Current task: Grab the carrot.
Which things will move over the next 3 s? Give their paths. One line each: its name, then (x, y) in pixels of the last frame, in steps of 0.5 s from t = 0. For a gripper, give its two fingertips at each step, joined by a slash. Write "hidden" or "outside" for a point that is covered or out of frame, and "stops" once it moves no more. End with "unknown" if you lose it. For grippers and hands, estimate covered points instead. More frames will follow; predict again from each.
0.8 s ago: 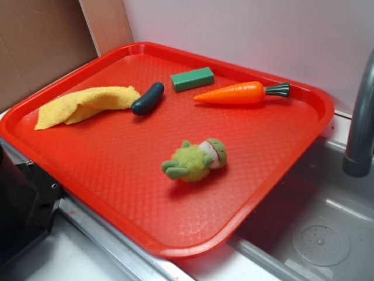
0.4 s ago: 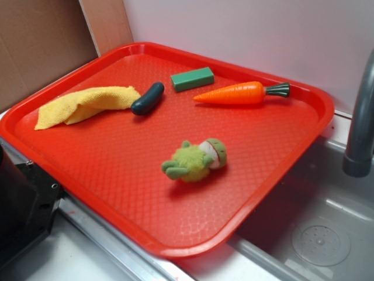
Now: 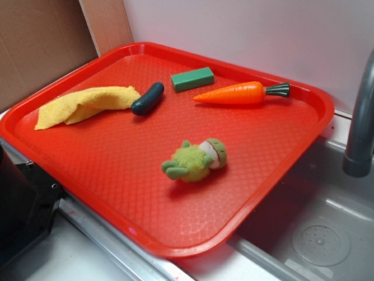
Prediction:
orange toy carrot: (241, 94) (241, 94) (241, 94) (241, 94) (240, 93) (239, 93) (185, 51)
robot's right gripper: outside outside/(136, 17) (192, 37)/(203, 59) (242, 81)/(248, 103) (255, 99)/(257, 119) (250, 101)/(254, 117) (191, 61)/(206, 71)

